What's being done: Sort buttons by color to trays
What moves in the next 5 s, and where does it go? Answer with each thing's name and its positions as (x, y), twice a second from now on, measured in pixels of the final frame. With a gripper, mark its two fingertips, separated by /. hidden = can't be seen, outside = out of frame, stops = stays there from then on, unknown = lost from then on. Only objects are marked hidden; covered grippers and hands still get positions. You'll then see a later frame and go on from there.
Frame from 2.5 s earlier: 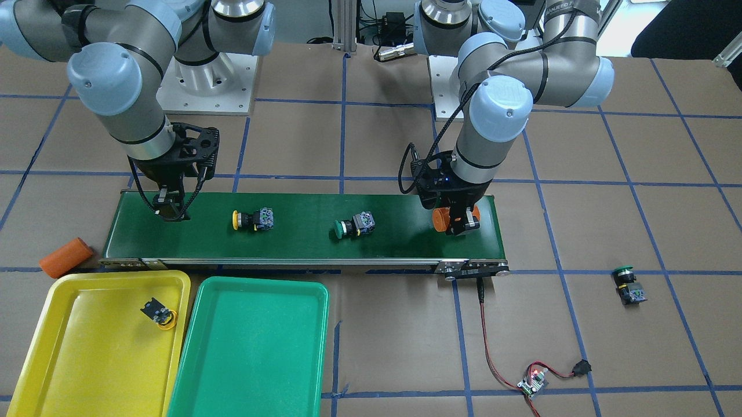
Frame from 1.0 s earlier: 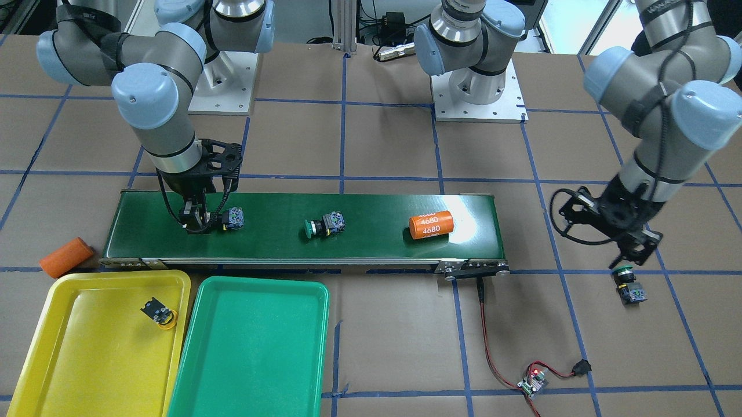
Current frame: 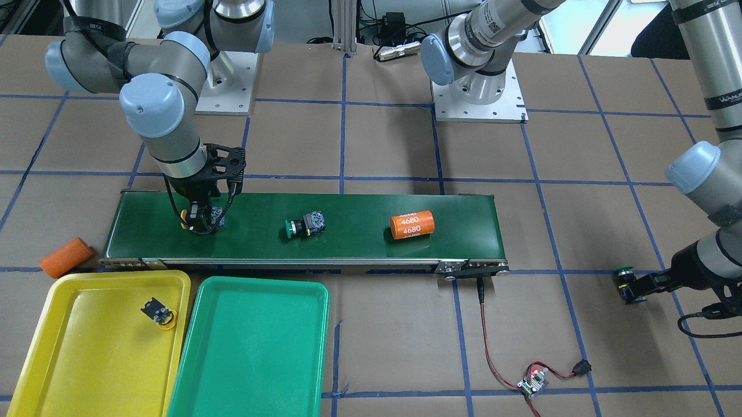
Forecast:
yellow push button: (203, 217) (192, 219) (170, 243) (146, 269) (126, 292) (128, 299) (130, 305) (124, 314) (105, 324) (96, 329) (96, 329)
green push button: (305, 226) (295, 225) (285, 225) (274, 225) (264, 225) (253, 225) (243, 225) (232, 225) (221, 225) (211, 225) (201, 224)
green push button: (628, 285) (628, 285) (604, 278) (577, 271) (548, 263) (511, 250) (474, 237) (451, 227) (449, 220) (443, 217) (435, 217)
orange cylinder marked 4680: (412, 225) (402, 225) (392, 225) (382, 225) (372, 225) (362, 225) (351, 225) (341, 224) (330, 224) (319, 223) (309, 221)
robot's left gripper: (663, 290)/(628, 297) (648, 290)/(616, 300) (632, 290)/(613, 296) (615, 282)/(601, 288) (551, 262)/(539, 274) (505, 234)/(496, 249) (463, 226)/(458, 243) (462, 221)/(458, 238) (461, 212)/(458, 229) (463, 199)/(456, 234) (486, 186)/(469, 220)
robot's right gripper: (216, 196)/(211, 231) (212, 210)/(210, 227) (187, 235)/(185, 252) (146, 269)/(140, 288) (158, 280)/(151, 299) (162, 289)/(156, 308) (166, 284)/(156, 315) (164, 275)/(151, 313) (170, 232)/(160, 268) (182, 186)/(177, 218) (190, 194)/(187, 226)

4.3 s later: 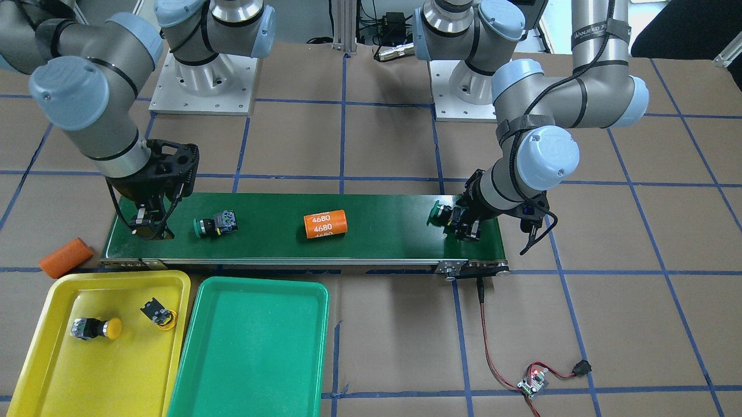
green push button: (216, 225) (205, 224) (195, 224) (185, 224) (181, 232) (202, 279) (220, 306) (236, 314) (250, 322) stops
green push button: (448, 217) (439, 217) (431, 217) (422, 217) (413, 216) (404, 216) (395, 215) (387, 215) (378, 215) (368, 215) (359, 215)
orange cylinder marked 4680: (325, 224) (314, 222) (303, 220) (293, 219) (283, 219) (273, 218) (264, 218) (256, 218) (247, 218) (236, 218) (226, 218)
robot's left gripper: (458, 208)/(454, 229) (471, 193)/(461, 231) (511, 172)/(487, 203) (543, 164)/(502, 181) (535, 157)/(484, 158) (543, 152)/(488, 149) (549, 145)/(494, 145) (546, 137)/(491, 137) (548, 136)/(494, 137) (550, 127)/(496, 129) (554, 136)/(499, 138)
robot's right gripper: (177, 202)/(170, 237) (188, 185)/(185, 217) (191, 199)/(188, 231) (196, 205)/(194, 233) (192, 217)/(191, 233) (192, 262)/(189, 280) (247, 298)/(246, 317) (251, 285)/(249, 326) (224, 234)/(219, 279) (188, 183)/(176, 227) (189, 180)/(178, 224)

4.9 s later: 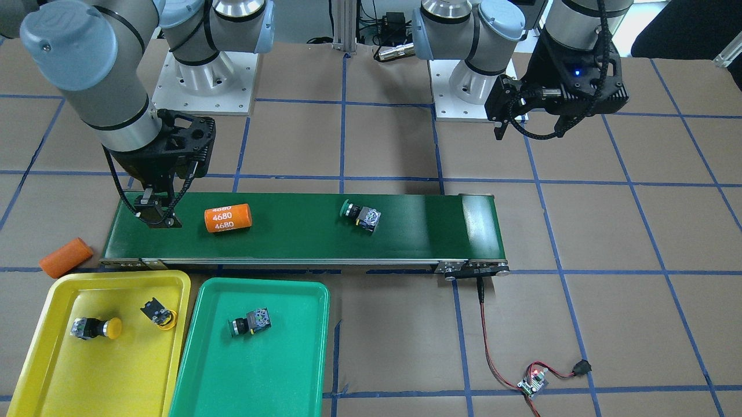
green push button: (361, 215) (352, 215) (343, 214) (334, 214) (325, 214) (315, 214) (306, 214) (296, 214) (286, 214) (277, 213) (266, 213)
orange cylinder marked 4680: (227, 218) (219, 218) (210, 218) (201, 218) (191, 218) (181, 218) (170, 218) (160, 218) (150, 217) (141, 217) (129, 217)
robot's right gripper: (188, 179)/(177, 223) (192, 181)/(182, 225) (200, 173)/(193, 217) (203, 172)/(196, 216) (204, 173)/(197, 218) (204, 173)/(197, 217) (202, 166)/(196, 211) (201, 172)/(195, 215) (209, 187)/(202, 226) stops

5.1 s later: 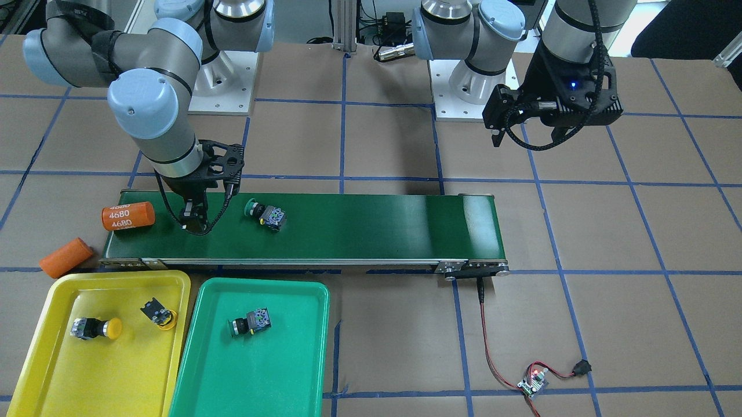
green push button: (264, 213) (255, 214) (246, 214) (236, 214) (224, 215) (212, 215) (204, 215) (203, 237) (206, 270) (224, 303) (242, 336)
orange cylinder marked 4680: (128, 217) (113, 224) (98, 232) (87, 239) (89, 243) (91, 248) stops
robot's right gripper: (213, 188)/(207, 227) (215, 188)/(207, 227) (217, 188)/(207, 227) (220, 189)/(204, 226) (222, 191)/(205, 228) (222, 195)/(207, 228) (219, 200)/(207, 225) (211, 214)/(203, 231) (220, 263)/(215, 282) (245, 319)/(243, 338) (247, 300)/(240, 338)

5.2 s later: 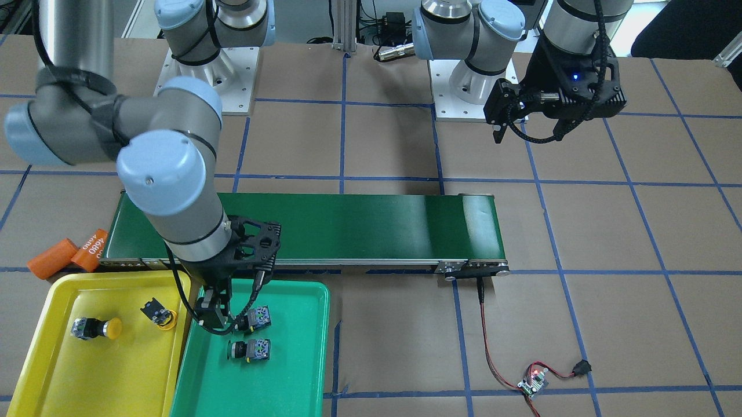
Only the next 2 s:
robot's right gripper: (241, 267)/(229, 316) (230, 183)/(205, 229) (239, 151)/(191, 183) (242, 146)/(181, 155) (221, 156)/(158, 152)

